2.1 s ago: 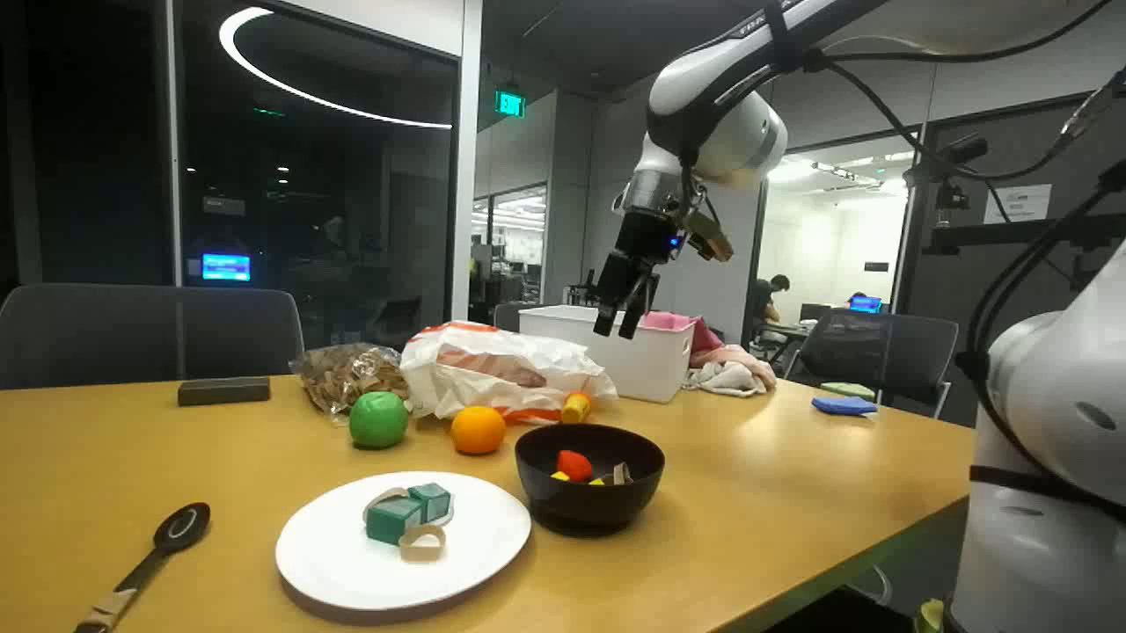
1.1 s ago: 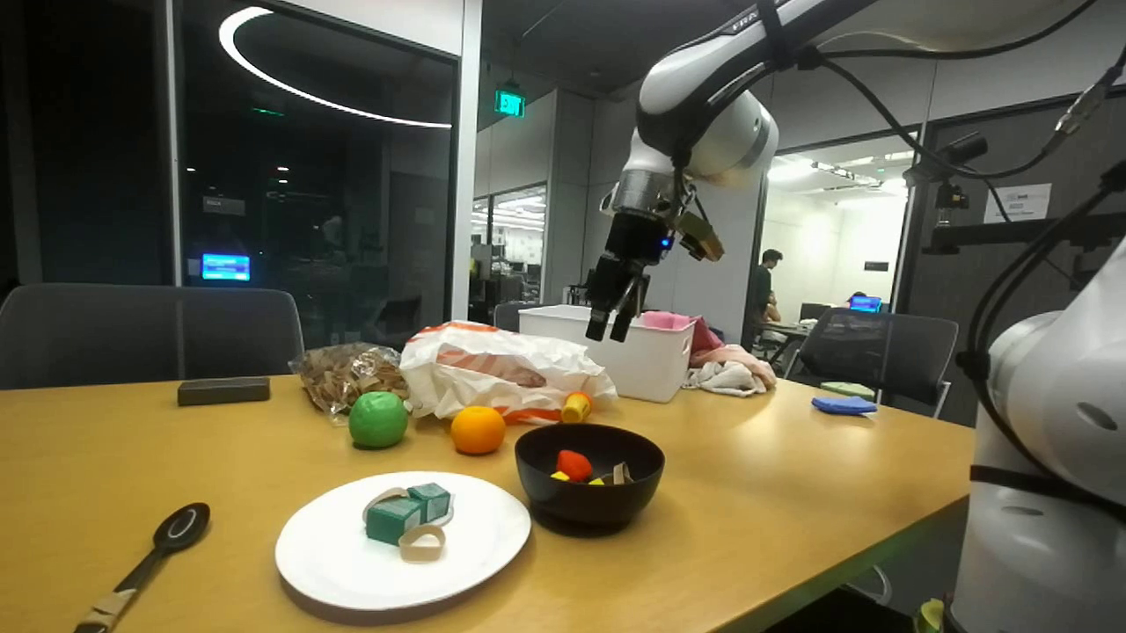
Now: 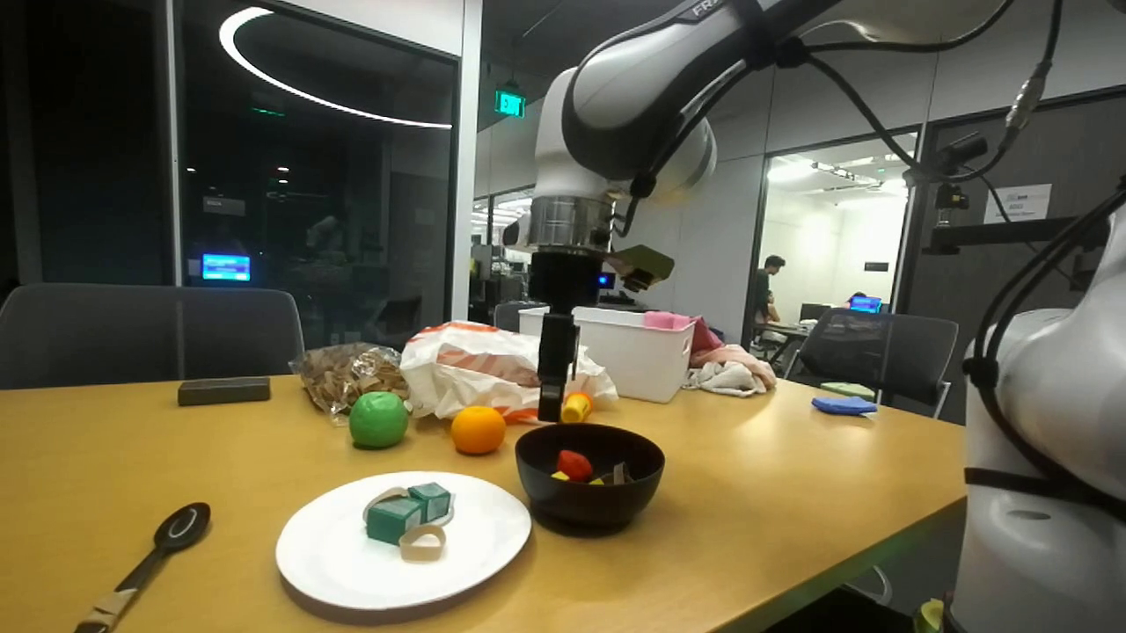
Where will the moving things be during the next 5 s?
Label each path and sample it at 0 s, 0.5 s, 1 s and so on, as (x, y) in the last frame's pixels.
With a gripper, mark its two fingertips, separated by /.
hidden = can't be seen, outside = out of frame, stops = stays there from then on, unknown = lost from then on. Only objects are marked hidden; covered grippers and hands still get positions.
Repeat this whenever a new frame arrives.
large green block: (394, 520) (394, 520) (394, 520) (388, 520) (375, 521) (368, 522) (368, 520) (373, 503) (393, 432) (413, 361) (447, 321)
small green block: (429, 501) (429, 501) (429, 501) (423, 501) (410, 502) stops
tan rubber band: (422, 542) (422, 542) (422, 542) (418, 542) (409, 541) (405, 540) (403, 538) (402, 522) (413, 449) (424, 377) (452, 335)
tan rubber band: (385, 506) (385, 506) (385, 506) (379, 506) (366, 507) (359, 508) (359, 507) (359, 504) (359, 498) (359, 493) (359, 489)
white paper plate: (403, 540) (403, 540) (403, 540) (398, 539) (386, 539) (380, 540) (380, 538) (380, 534) stops
gripper: (554, 402)/(550, 421) (482, 440)/(485, 475) (430, 449)/(428, 484) (424, 489)/(433, 525) (395, 487)/(409, 525) (364, 478)/(379, 516) (365, 489)/(384, 528) (371, 504)/(385, 534) (367, 495)/(379, 521) (365, 392)/(371, 415) (458, 301)/(456, 316)

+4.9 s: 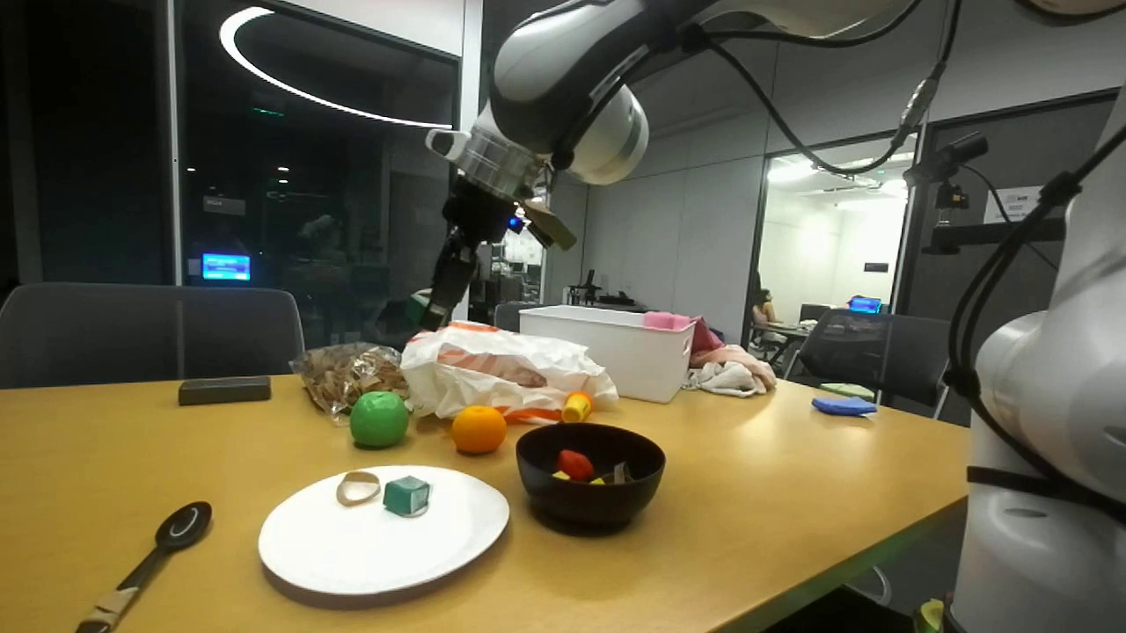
large green block: (428, 309) (501, 351) (574, 393) (620, 427) (612, 448) (604, 469) stops
small green block: (406, 496) (406, 496) (406, 496) (406, 496) (406, 496) (406, 496) (406, 496) (406, 496) (406, 496) (397, 494) (384, 494)
tan rubber band: (433, 324) (505, 366) (577, 408) (624, 441) (623, 457) (622, 473) stops
white paper plate: (384, 529) (384, 529) (384, 529) (384, 529) (384, 529) (384, 529) (384, 529) (384, 529) (384, 529) (370, 528) (350, 527)
gripper: (426, 313)/(426, 331) (553, 332)/(550, 343) (616, 390)/(617, 400) (620, 438)/(622, 444) (594, 425)/(595, 424) (526, 433)/(538, 446) (423, 444)/(437, 480) (411, 458)/(423, 495) (420, 473)/(433, 509) (415, 490)/(422, 510) (416, 487)/(416, 488)

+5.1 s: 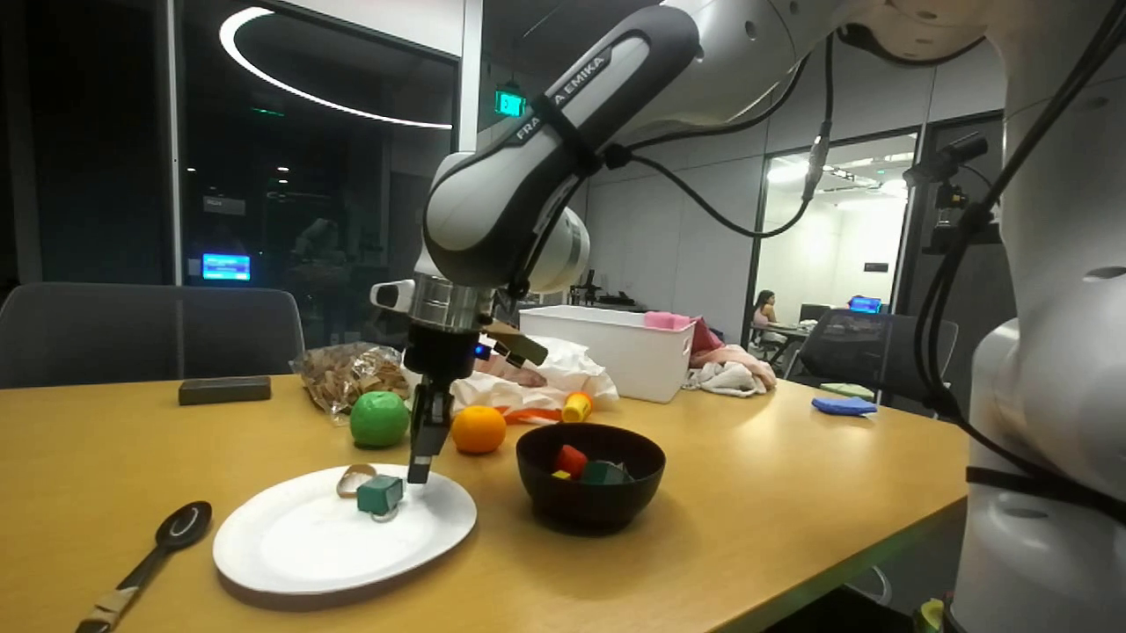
small green block: (380, 494) (380, 494) (378, 494) (370, 495) (366, 498) (366, 497) (366, 496) (361, 486) (410, 393) (523, 334) (617, 341)
tan rubber band: (357, 482) (357, 482) (356, 482) (353, 482) (348, 482) (348, 482) (348, 482) (350, 479) (410, 406) (521, 350) (617, 362)
gripper: (417, 479)/(417, 482) (410, 467)/(414, 490) (387, 474)/(395, 512) (379, 476)/(388, 515) (355, 471)/(363, 513) (346, 474)/(358, 518) (356, 487)/(371, 524) (353, 481)/(364, 506) (394, 387)/(401, 410) (521, 327)/(522, 344) (614, 341)/(614, 354)

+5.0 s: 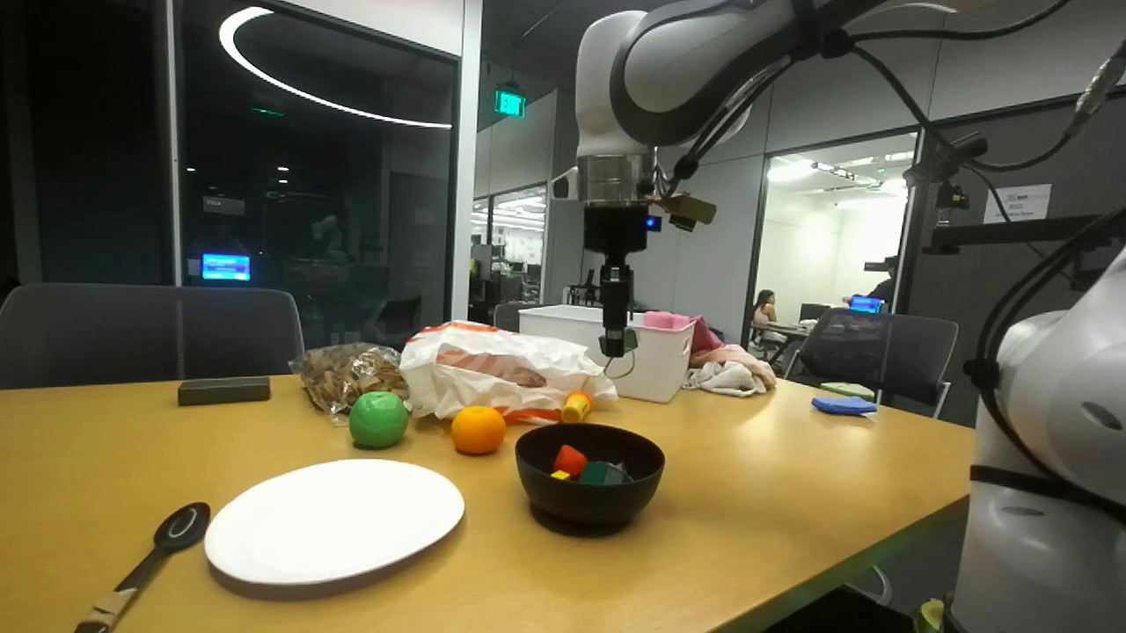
small green block: (617, 341) (618, 404) (612, 442) (611, 457) stops
tan rubber band: (617, 362) (620, 428) (611, 456) stops
gripper: (614, 341)/(614, 354) (618, 410)/(619, 422) (598, 434)/(598, 449) (572, 421)/(574, 437) (494, 425)/(500, 449) (375, 469)/(365, 510) (274, 476)/(207, 529) (264, 488)/(181, 548) (225, 510)/(116, 573) (222, 511)/(104, 565) (222, 507)/(105, 561)

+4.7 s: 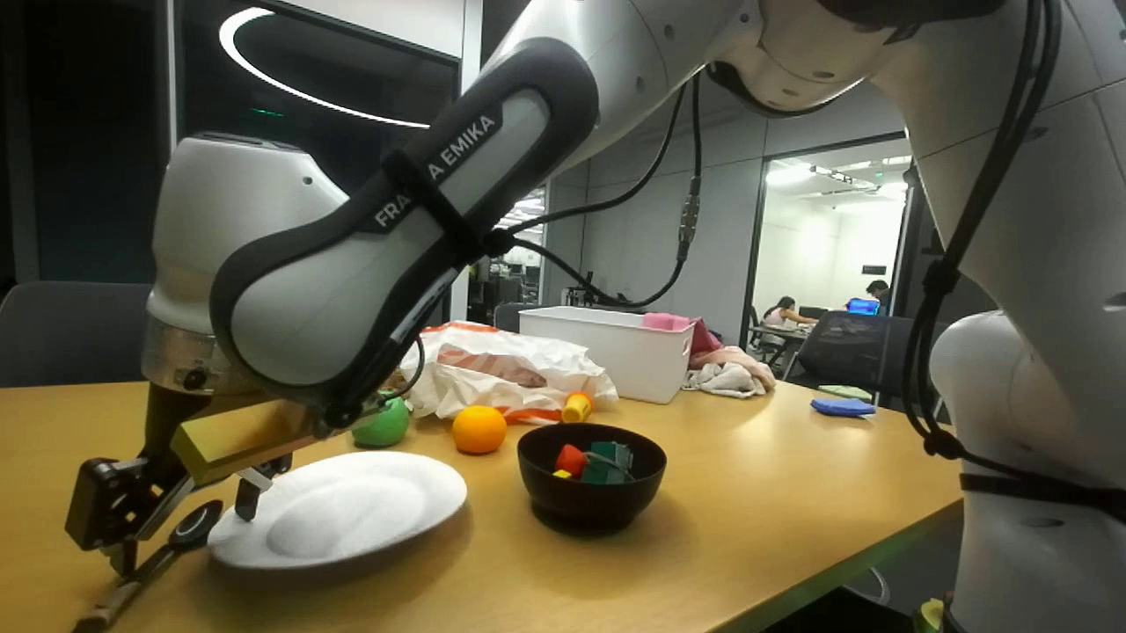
white paper plate: (338, 510) (321, 523) (320, 524) (320, 525) (313, 533) (307, 548) (306, 549) (314, 545) (333, 540) (345, 538) (345, 538)
gripper: (239, 515)/(127, 566) (203, 492)/(79, 554) (184, 500)/(40, 570) (179, 575)/outside (154, 575)/outside (139, 565)/outside (109, 570)/outside (141, 570)/outside (169, 557)/(13, 623) (186, 560)/(44, 622) (155, 570)/(91, 597)

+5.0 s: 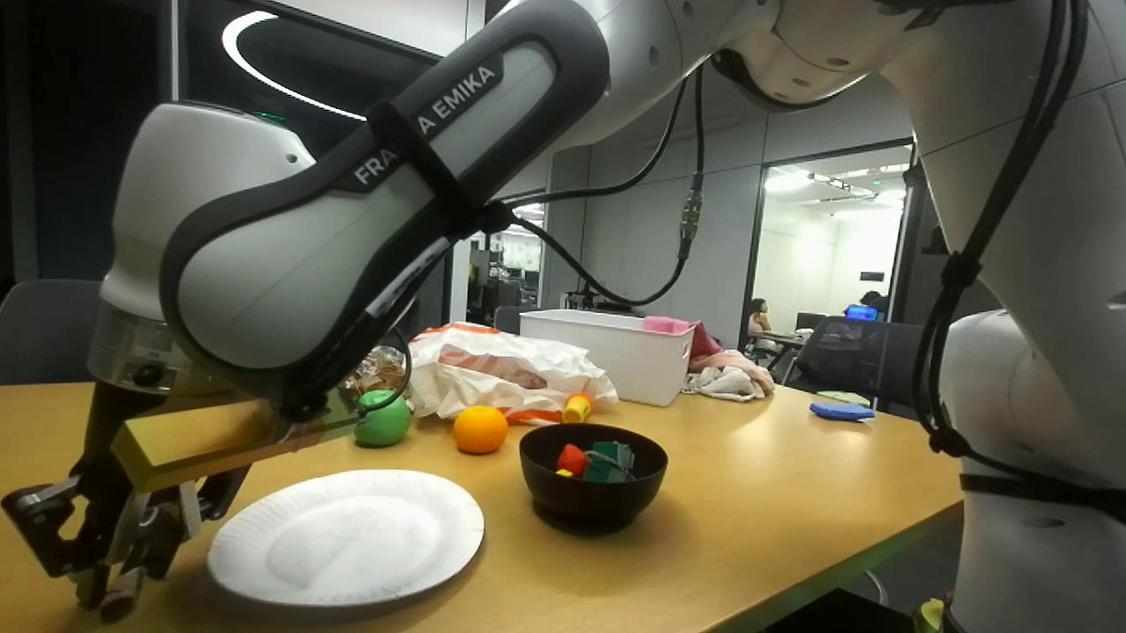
black spoon: (141, 557) (106, 531) (110, 446) (224, 295) (434, 251) (588, 262) (672, 288) (664, 323) (642, 347) (630, 366) (628, 392)
gripper: (155, 570)/(91, 597) (119, 583)/(98, 592) (96, 489)/(75, 496) (270, 310)/(257, 312) (468, 254)/(461, 256) (637, 258)/(633, 263) (714, 268)/(714, 274) (694, 301)/(697, 306) (656, 309)/(659, 313) (650, 332)/(654, 336) (649, 367)/(652, 370)

